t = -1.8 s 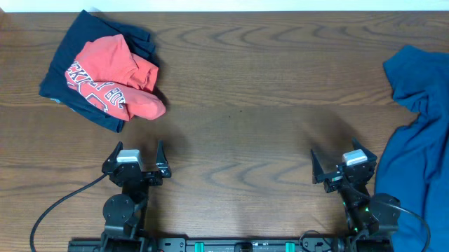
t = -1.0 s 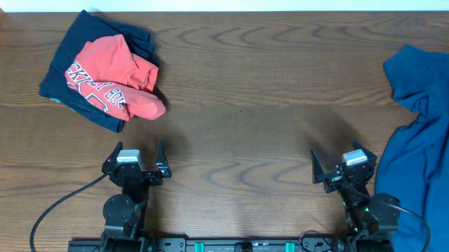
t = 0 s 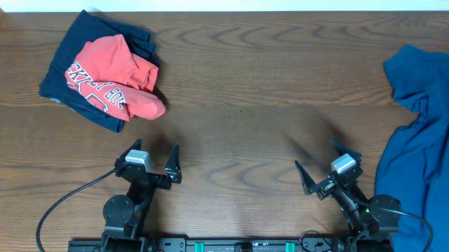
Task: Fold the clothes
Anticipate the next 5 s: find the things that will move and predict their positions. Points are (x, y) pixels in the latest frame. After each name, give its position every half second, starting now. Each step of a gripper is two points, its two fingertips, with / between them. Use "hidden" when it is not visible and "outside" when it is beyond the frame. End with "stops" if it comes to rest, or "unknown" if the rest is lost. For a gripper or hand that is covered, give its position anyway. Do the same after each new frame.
blue t-shirt: (419, 153) (419, 153) (419, 153) (419, 153) (419, 153) (414, 151) (394, 146) (366, 139) (339, 132) (333, 131) (332, 131)
robot's left gripper: (141, 140)/(176, 144) (134, 130)/(171, 135) (150, 109)/(186, 108) (156, 111)/(191, 109) (156, 111)/(191, 109) (156, 110)/(190, 108) (131, 106)/(170, 103) (98, 101)/(144, 95) (161, 93)/(195, 93) (209, 128)/(225, 130) (214, 131)/(226, 132)
robot's right gripper: (297, 161)/(329, 141) (306, 150)/(341, 133) (307, 115)/(339, 110) (374, 69)/(399, 83) (391, 92)/(415, 111) (399, 92)/(399, 92) (264, 82)/(265, 82) (220, 99)/(237, 96) (316, 86)/(336, 94) (345, 96)/(367, 109) (346, 105)/(367, 118)

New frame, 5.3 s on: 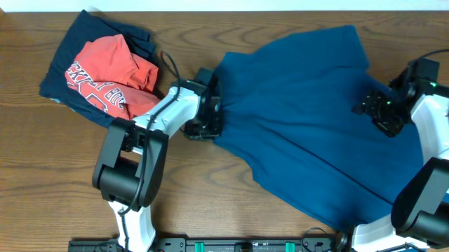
blue t-shirt: (331, 131) (309, 131) (320, 131) (330, 128) (340, 125) (342, 124) (338, 127) stops
robot's left gripper: (209, 142)/(210, 142) (173, 142)/(174, 142) (161, 146)/(182, 144) (179, 131)/(199, 128) (227, 150)/(245, 154) (239, 159)/(256, 157) (235, 170)/(236, 170) (258, 128)/(260, 128) (247, 117)/(269, 116) (241, 151)/(259, 153) (252, 153)/(257, 153)
robot's right gripper: (356, 111)/(376, 126) (375, 124)/(388, 135) (404, 123)/(404, 123) (418, 89)/(424, 97) (418, 56)/(425, 65) (391, 70)/(399, 80) (392, 74)/(401, 84) (393, 74)/(404, 85) (392, 76)/(403, 87) stops

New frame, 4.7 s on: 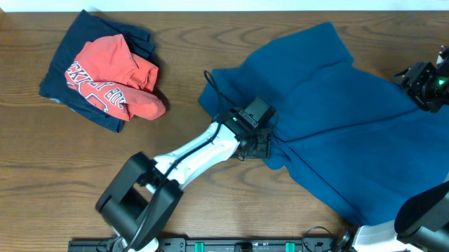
blue t-shirt: (338, 124) (334, 127) (331, 129) (327, 132) (326, 132) (325, 132) (319, 135) (315, 137) (314, 137) (310, 135) (294, 128)
robot's left gripper: (246, 148)/(267, 150) (246, 162)/(247, 162) (229, 176)/(230, 176) (220, 186)/(240, 187) (195, 162)/(219, 161) (206, 171)/(211, 171) (188, 188)/(189, 188) (179, 190)/(189, 189) (209, 115)/(218, 116) (202, 106)/(205, 106) (171, 96)/(174, 96)
robot's right gripper: (393, 77)/(404, 89) (393, 78)/(405, 90) (393, 78)/(405, 90) (393, 77)/(406, 90) (393, 78)/(406, 91) (393, 77)/(406, 91) (393, 77)/(406, 91) (394, 79)/(409, 93) (394, 79)/(409, 94) (385, 93)/(400, 108) (373, 113)/(388, 127)

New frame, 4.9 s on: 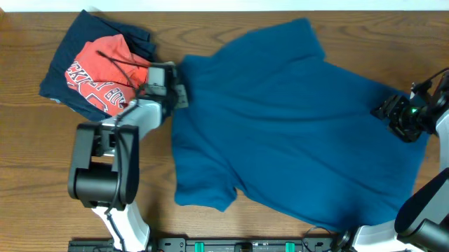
blue t-shirt: (295, 128) (292, 127) (290, 126) (303, 122) (319, 116) (324, 116) (323, 116) (323, 116) (323, 116) (323, 116) (311, 120)
robot's left gripper: (174, 96)/(177, 95) (168, 97)/(178, 95) (180, 104)/(191, 103) (188, 107)/(201, 106) (188, 106)/(201, 106) (185, 106)/(203, 106) (198, 116)/(210, 117) (186, 127)/(186, 127) (175, 132)/(180, 131) (201, 130)/(219, 132) (190, 138)/(191, 138)
robot's right gripper: (372, 112)/(386, 126) (400, 109)/(413, 120) (415, 114)/(431, 133) (426, 105)/(426, 105) outside outside (442, 59)/(445, 78) (396, 69)/(409, 90) (390, 125)/(408, 148) (400, 123)/(414, 149) (396, 139)/(412, 163)

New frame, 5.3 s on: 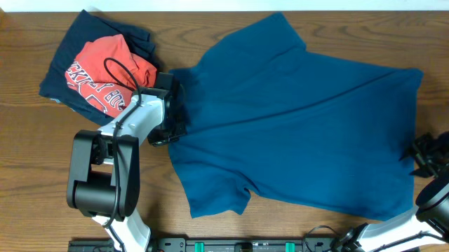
blue t-shirt: (291, 125) (296, 125) (298, 125) (296, 124) (285, 122) (274, 120) (275, 120) (295, 120) stops
robot's left gripper: (170, 141)/(171, 141) (166, 147)/(179, 145) (182, 121)/(193, 118) (205, 76)/(214, 77) (184, 84)/(190, 83) (170, 84)/(178, 82) (178, 76)/(190, 75) (176, 102)/(191, 100) (168, 160)/(180, 157) (186, 208)/(204, 206) (206, 212)/(210, 211)
robot's right gripper: (402, 162)/(410, 174) (411, 185)/(411, 185) (443, 149)/(447, 156) (401, 114)/(405, 121) (384, 115)/(391, 122) (381, 148)/(393, 159) (394, 155)/(394, 155) (407, 134)/(413, 146) (425, 103)/(432, 118) (418, 112)/(426, 128) (418, 115)/(426, 132)

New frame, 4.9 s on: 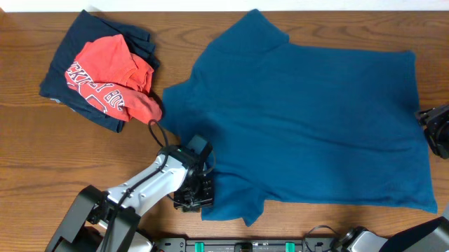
blue t-shirt: (295, 120) (295, 120) (296, 119) (296, 119) (296, 119) (295, 112) (295, 104) (295, 100) stops
robot's left gripper: (201, 211)/(211, 209) (210, 211)/(211, 210) (218, 182)/(218, 182) (219, 179)/(220, 179) (219, 179)/(220, 179) (215, 165)/(216, 165) (218, 134)/(219, 134) (215, 120)/(216, 120) (211, 109)/(212, 108) (200, 121)/(217, 117) (206, 154)/(224, 154)
robot's right gripper: (418, 113)/(426, 130) (415, 126)/(424, 144) (417, 162)/(429, 185) (431, 203)/(437, 222) (430, 212)/(430, 212) (443, 165)/(443, 165) (442, 147)/(442, 147) (442, 132)/(442, 132) (439, 128)/(439, 128) (427, 111)/(436, 132) (398, 112)/(406, 130)

